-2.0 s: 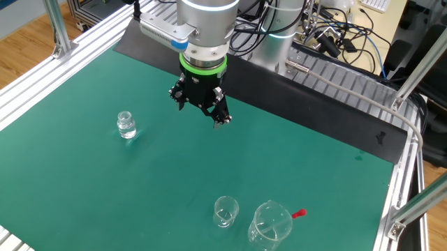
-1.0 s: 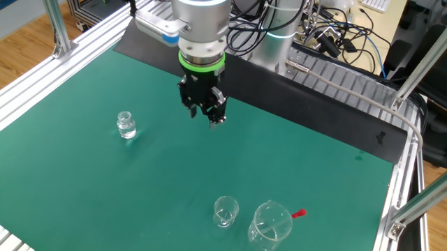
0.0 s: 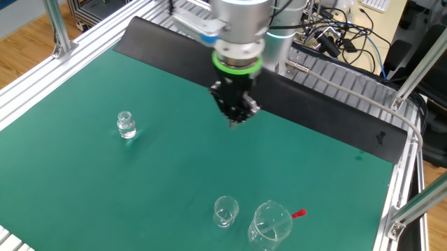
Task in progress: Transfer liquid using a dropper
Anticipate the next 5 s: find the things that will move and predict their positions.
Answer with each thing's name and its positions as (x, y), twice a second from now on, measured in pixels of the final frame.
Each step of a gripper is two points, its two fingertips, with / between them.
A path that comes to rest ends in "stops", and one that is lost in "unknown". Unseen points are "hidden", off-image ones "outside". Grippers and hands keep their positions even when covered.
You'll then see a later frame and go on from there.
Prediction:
gripper: (235, 128)/(235, 128) (247, 129)/(247, 129) (247, 129)/(247, 129) (247, 129)/(247, 129) (256, 131)/(256, 131) (274, 136)/(274, 136) (299, 143)/(299, 143) (306, 156)/(306, 156) (310, 163)/(310, 163) stops

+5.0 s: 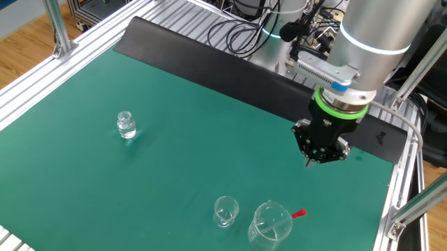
gripper: (311, 166)/(311, 166) (311, 167)/(311, 167) (311, 165)/(311, 165) (311, 165)/(311, 165) (314, 173)/(308, 170) (318, 193)/(299, 181) (319, 202)/(298, 189) (316, 209)/(300, 198) (316, 213)/(303, 204) (312, 215)/(304, 210) (311, 217)/(304, 212)

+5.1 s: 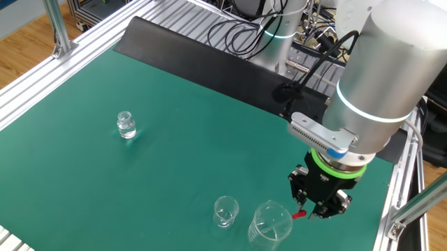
glass dropper with red bulb: (282, 223) (282, 223) (282, 224) (282, 224) (282, 224) (282, 225) (281, 226) (280, 220) (278, 213) (277, 207) (277, 197)
gripper: (311, 217)/(304, 212) (311, 217)/(303, 212) (311, 218)/(304, 213) (311, 218)/(304, 213) (311, 219)/(303, 214) (308, 218)/(305, 216) (306, 216)/(306, 216) (304, 211)/(303, 211) (301, 201)/(300, 201) (299, 194)/(298, 194) (297, 180)/(296, 180)

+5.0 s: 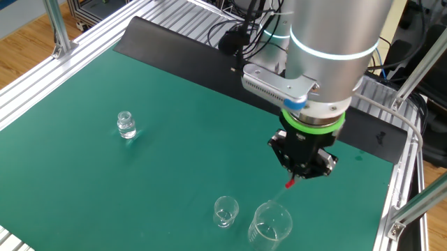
glass dropper with red bulb: (277, 197) (277, 185) (268, 175) (254, 167) (237, 169) (231, 170) (225, 172) (218, 174) (218, 173) (218, 171) (215, 166)
gripper: (297, 180)/(296, 179) (292, 162)/(291, 162) (286, 153)/(286, 153) (275, 153)/(274, 152) (257, 154)/(256, 154) (242, 154)/(242, 154) (237, 155)/(236, 155) (236, 155)/(236, 155) (237, 156)/(236, 155) (237, 155)/(236, 155) (233, 150)/(233, 150)

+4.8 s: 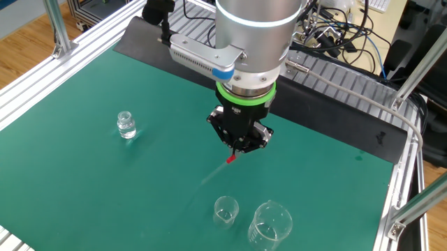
glass dropper with red bulb: (218, 170) (211, 159) (205, 148) (198, 135) (188, 122) (183, 112) (178, 108) (168, 104) (165, 102) stops
gripper: (236, 155)/(236, 155) (232, 144)/(232, 144) (222, 132)/(222, 131) (212, 116)/(212, 116) (202, 104)/(202, 104) (194, 92)/(194, 92) (189, 87)/(188, 87) (180, 85)/(179, 85) (174, 82)/(174, 82) stops

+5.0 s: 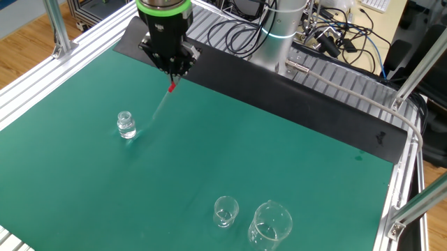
glass dropper with red bulb: (163, 102) (162, 100) (162, 91) (159, 87) (153, 84) (147, 83) (140, 82) (140, 84) (139, 88) (138, 92) (139, 95)
gripper: (174, 82)/(174, 82) (175, 81)/(175, 81) (176, 78)/(176, 78) (169, 66)/(169, 66) (162, 64)/(162, 64) (156, 62)/(155, 61) (152, 62)/(151, 61) (150, 64)/(150, 64) (149, 68)/(148, 68) (148, 72)/(148, 72) (149, 76)/(148, 76)

